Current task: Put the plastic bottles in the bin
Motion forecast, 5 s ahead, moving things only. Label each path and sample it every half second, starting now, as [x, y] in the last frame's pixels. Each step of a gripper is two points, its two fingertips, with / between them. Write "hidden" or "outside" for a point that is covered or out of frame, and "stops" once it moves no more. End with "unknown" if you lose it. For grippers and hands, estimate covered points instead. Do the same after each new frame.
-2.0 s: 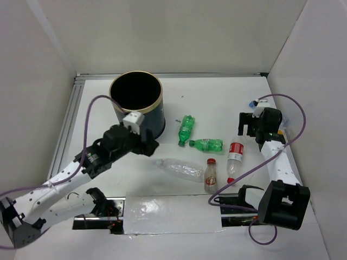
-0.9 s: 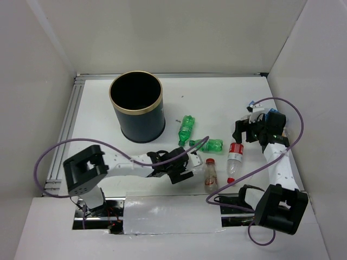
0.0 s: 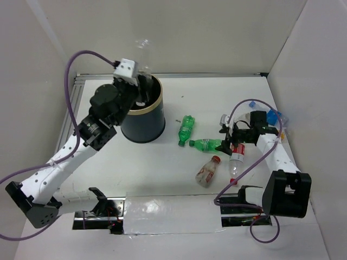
clear unlabelled bottle: [143, 70] hidden [150, 103] [150, 103] [149, 103] [148, 105] [147, 105] [147, 105] [149, 104] stops
green bottle: [207, 145] [207, 145] [209, 121] [156, 76] [137, 97] hidden hidden hidden hidden hidden hidden
small red-capped bottle: [208, 172] [214, 175] [209, 173] [213, 175] [214, 175] [218, 174] [207, 152] [136, 68] [135, 83] [140, 108] [140, 108]
tall red-labelled bottle: [236, 160] [236, 160] [236, 160] [236, 161] [236, 161] [236, 161] [242, 159] [240, 159] [235, 137] [229, 113] [175, 87]
clear jar with silver lid: [242, 122] [247, 128] [247, 128] hidden [246, 126] [249, 130] [248, 130] stops
robot's left gripper: [142, 77]/[154, 80] [122, 85]/[141, 86] [160, 114]/[174, 125] [175, 162]/[185, 176] [191, 161]/[202, 176] [210, 169]/[220, 182] [198, 162]/[206, 171] [131, 69]/[146, 68] [116, 88]/[135, 88] [167, 124]/[182, 137] [166, 158]/[178, 171]
robot's right gripper: [215, 148]/[219, 132] [208, 149]/[209, 133] [211, 139]/[212, 128] [162, 71]/[164, 56] [139, 86]/[143, 72] [220, 79]/[234, 73] [235, 119]/[247, 117] [235, 147]/[248, 144] [232, 156]/[243, 153] [226, 117]/[231, 114] [167, 62]/[171, 54]

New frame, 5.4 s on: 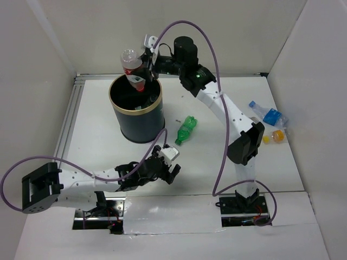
green bottle: [186, 129] [186, 129] hidden [179, 77] hidden hidden [133, 102] stops
tall red-labelled bottle: [133, 70] [130, 105] [132, 107] hidden [138, 107] hidden [142, 106] stops
clear jar with silver lid: [247, 128] [247, 128] [247, 128] [248, 131] [247, 128] [241, 111] [192, 75] [143, 77] [128, 90] [126, 98] [126, 100]
robot's left gripper: [166, 158]/[179, 170] [182, 129]/[197, 139] [181, 127]/[190, 131] [177, 81]/[189, 85] [122, 80]/[135, 80] [128, 77]/[148, 80] [172, 145]/[183, 157] [165, 165]/[176, 176] [167, 164]/[178, 176] [173, 165]/[184, 178] [179, 166]/[189, 179]
robot's right gripper: [131, 72]/[133, 62] [179, 61]/[192, 50] [256, 92]/[266, 91] [246, 122]/[256, 125] [238, 127]/[249, 134] [239, 125]/[243, 127] [192, 81]/[197, 72] [143, 77]/[146, 63] [167, 69]/[177, 53] [253, 119]/[267, 108] [260, 119]/[274, 109]

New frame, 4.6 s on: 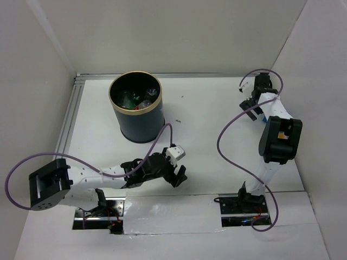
blue-labelled bottle: [269, 115] [268, 113] [265, 114] [226, 76] [159, 41] [128, 88] [137, 88] stops
small yellow-capped bottle: [279, 136] [279, 136] [279, 136] [281, 155] [282, 170] [282, 174] hidden [279, 170] hidden [277, 147] hidden
robot's left gripper: [177, 165]/[187, 177] [178, 167]/[188, 180] [182, 168]/[192, 180] [181, 168]/[191, 181] [173, 174]/[183, 186] [172, 173]/[183, 186] [173, 173]/[183, 186] [182, 173]/[191, 187] [181, 173]/[190, 187] [180, 173]/[189, 187] [178, 172]/[187, 185]
robot's right gripper: [256, 118]/[270, 107] [263, 119]/[277, 110] [263, 117]/[265, 115] [220, 78]/[221, 74] [144, 51]/[146, 46] [131, 75]/[137, 60] [222, 108]/[232, 97] [261, 169]/[271, 152] [276, 173]/[284, 158] [280, 152]/[287, 136] [277, 148]/[280, 140]

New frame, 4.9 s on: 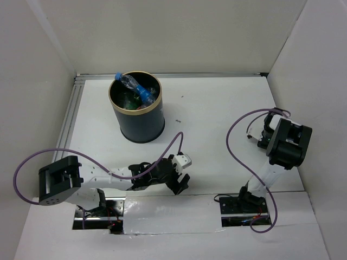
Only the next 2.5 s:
small yellow-capped bottle: hidden [198, 60] [172, 72] [133, 95] [142, 102] [143, 103]
robot's left gripper: [179, 173]/[188, 186] [174, 166]/[185, 179] [163, 167]/[174, 179] [160, 166]/[172, 177] [162, 163]/[175, 175] unknown
robot's right gripper: [278, 154]/[281, 146] [224, 82]/[228, 69] [141, 78]/[142, 66] [123, 94]/[125, 81] [146, 78]/[155, 66] unknown

